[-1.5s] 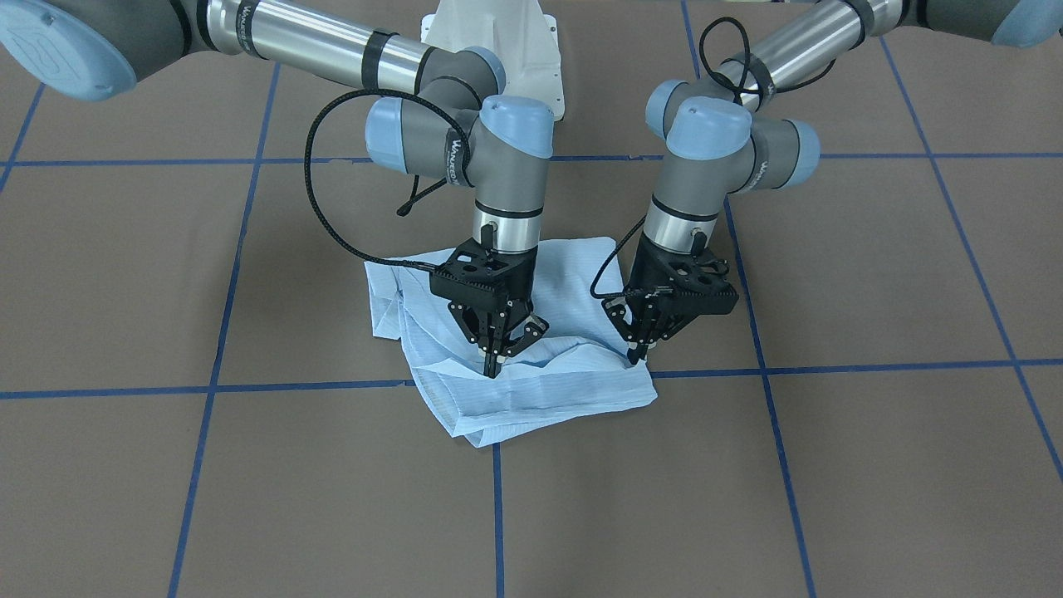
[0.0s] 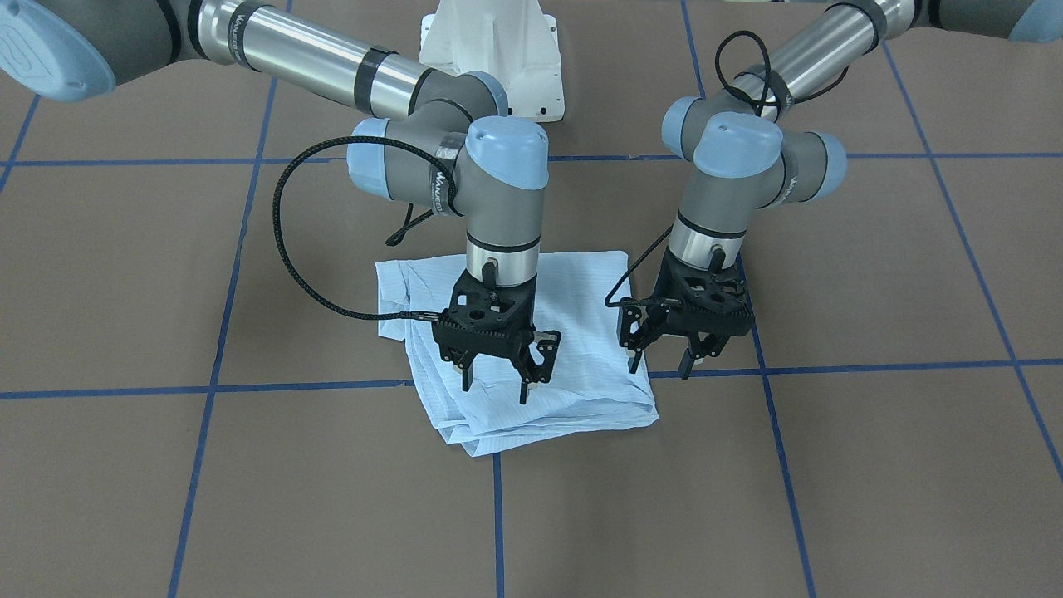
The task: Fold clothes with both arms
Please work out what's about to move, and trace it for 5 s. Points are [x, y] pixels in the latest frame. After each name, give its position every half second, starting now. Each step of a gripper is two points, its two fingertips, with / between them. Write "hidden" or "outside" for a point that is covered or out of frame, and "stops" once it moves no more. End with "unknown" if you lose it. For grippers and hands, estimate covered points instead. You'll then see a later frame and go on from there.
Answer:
robot's left gripper: [676, 378]/[636, 374] [649, 319]/[591, 306] [649, 297]/[595, 286] [664, 274]/[610, 262] [664, 263]/[610, 251] [674, 232]/[615, 214] [795, 244]/[722, 223] [1018, 240]/[927, 218] outside outside outside
robot's right gripper: [517, 400]/[471, 390] [523, 400]/[457, 385] [520, 401]/[453, 386] [515, 400]/[449, 386] [505, 394]/[439, 380] [451, 342]/[385, 332] [342, 319]/[266, 317] [86, 337]/outside outside outside outside

